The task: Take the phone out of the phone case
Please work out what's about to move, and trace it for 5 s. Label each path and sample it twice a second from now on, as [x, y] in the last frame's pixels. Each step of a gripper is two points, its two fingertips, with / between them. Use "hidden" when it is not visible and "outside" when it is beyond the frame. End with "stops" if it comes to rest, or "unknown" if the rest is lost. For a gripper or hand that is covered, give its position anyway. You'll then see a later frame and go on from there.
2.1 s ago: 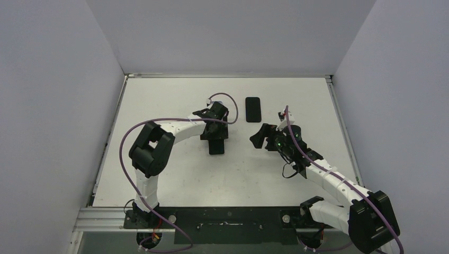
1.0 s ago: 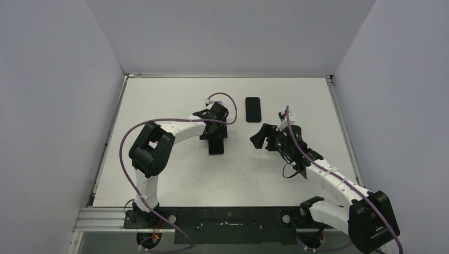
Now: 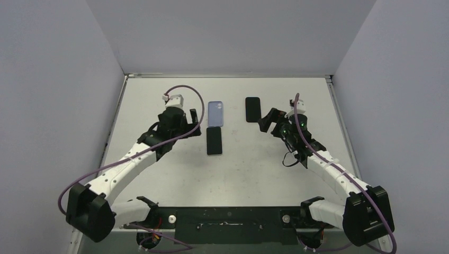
black phone with purple edges: [253, 109] [253, 110] [253, 110] [254, 111] [253, 125] [247, 138] [236, 141] [230, 140] [219, 134] [214, 124] [212, 117]
black phone case: [253, 109] [253, 110] [253, 110] [254, 111] [253, 125] [247, 138] [236, 141] [230, 140] [219, 134] [214, 124] [212, 117]
robot's left gripper: [178, 129]/[198, 126] [165, 134]/[185, 132] [169, 133]/[189, 133] [170, 133]/[190, 133] [181, 138]/[200, 138] [203, 138]/[217, 133] [216, 138]/[228, 131] [223, 139]/[229, 135] [221, 132]/[222, 131] [210, 118]/[210, 117] [209, 109]/[210, 108]
robot's right gripper: [260, 121]/[277, 125] [254, 111]/[273, 113] [245, 117]/[264, 116] [247, 116]/[262, 114] [250, 128]/[264, 128] [242, 142]/[254, 145] [230, 147]/[242, 147] [225, 145]/[236, 144] [220, 145]/[231, 142] [220, 135]/[230, 133] [219, 131]/[224, 130]

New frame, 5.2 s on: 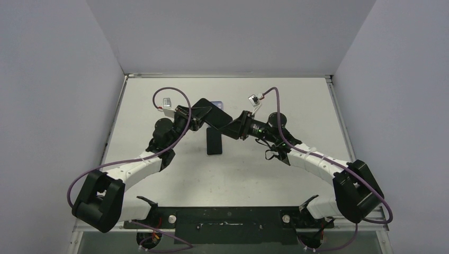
black phone with purple edges: [212, 114] [211, 112] [212, 112] [213, 116] [213, 123] [212, 128] [214, 130] [213, 133] [212, 133] [214, 126] [213, 118]
black phone case: [212, 114] [211, 112] [212, 112] [213, 116] [213, 123] [212, 128] [214, 130] [213, 133] [212, 133] [214, 126] [213, 118]
robot's left gripper: [210, 108]/[210, 107] [210, 106]/[210, 105] [212, 106]/[211, 104] [213, 109]/[213, 108] [216, 117]/[217, 117] [218, 121]/[218, 122] [220, 123]/[220, 124] [219, 124]/[219, 125] [219, 128]/[218, 129] [220, 119]/[220, 120] [215, 110]/[216, 110]
robot's right gripper: [218, 130]/[221, 129] [217, 128]/[218, 127] [217, 131]/[219, 129] [222, 135]/[222, 134] [228, 148]/[230, 137] [224, 155]/[224, 143] [220, 154]/[219, 150] [218, 155]/[218, 151] [218, 153]/[218, 150] [223, 141]/[225, 137] [227, 137]/[237, 126]

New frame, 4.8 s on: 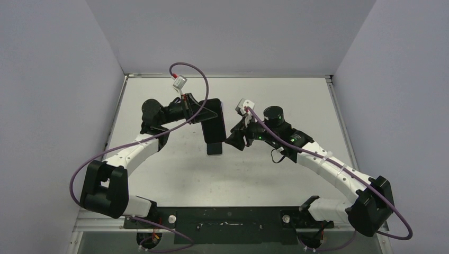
black phone with purple edges: [213, 121] [212, 118] [212, 117] [213, 116] [213, 116] [217, 119] [220, 118] [221, 114] [223, 107] [224, 107] [226, 105]
black phone case: [213, 121] [212, 118] [212, 117] [213, 116] [213, 116] [217, 119] [220, 118] [221, 114] [223, 107] [224, 107] [226, 105]
robot's right gripper: [226, 140]/[231, 130] [225, 136]/[233, 128] [221, 134]/[228, 133] [221, 131]/[227, 132] [222, 130]/[228, 131] [221, 131]/[225, 132] [220, 126]/[222, 126] [219, 123]/[219, 123] [223, 115]/[223, 116] [224, 113]/[224, 113] [225, 111]/[225, 112]

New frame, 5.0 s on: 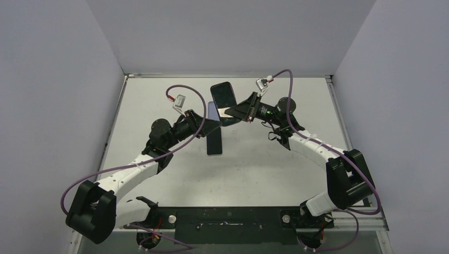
black phone with purple edges: [226, 105] [225, 103] [225, 103] [225, 103] [225, 107] [227, 121] [232, 124] [235, 122] stops
black phone case: [226, 105] [225, 103] [225, 103] [225, 103] [224, 107] [205, 102] [195, 107] [197, 111] stops
robot's left gripper: [218, 121]/[221, 122] [215, 126]/[219, 126] [218, 125]/[222, 126] [220, 119]/[224, 120] [220, 116]/[221, 116] [200, 111]/[201, 110] [189, 115]/[191, 115] [192, 118]/[193, 118] [192, 119]/[195, 118] [188, 116]/[196, 114] [181, 122]/[195, 115]
robot's right gripper: [225, 111]/[225, 112] [225, 110]/[225, 110] [225, 110]/[225, 110] [225, 110]/[225, 110] [224, 116]/[224, 116] [224, 132]/[224, 132] [233, 129]/[234, 129] stops

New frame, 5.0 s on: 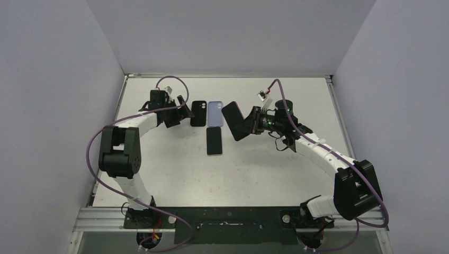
black phone with purple edges: [236, 121] [227, 128] [222, 134] [222, 133] [222, 133] [201, 136] [192, 140] [195, 140] stops
robot's left gripper: [180, 122]/[193, 115] [197, 120]/[211, 110] [212, 126]/[227, 117] [212, 133]/[227, 123] [216, 130]/[226, 123] [193, 133]/[206, 128] [186, 137]/[199, 136] [189, 136]/[203, 136] [191, 138]/[204, 137] [190, 138]/[206, 136] [184, 131]/[202, 128]
robot's right gripper: [235, 128]/[236, 128] [227, 134]/[228, 134] [222, 138]/[224, 137] [222, 137]/[224, 137] [221, 137]/[223, 136] [217, 136]/[230, 131] [237, 130]/[253, 127] [241, 132]/[258, 129] [242, 132]/[259, 129] [243, 133]/[260, 131] [250, 130]/[269, 128]

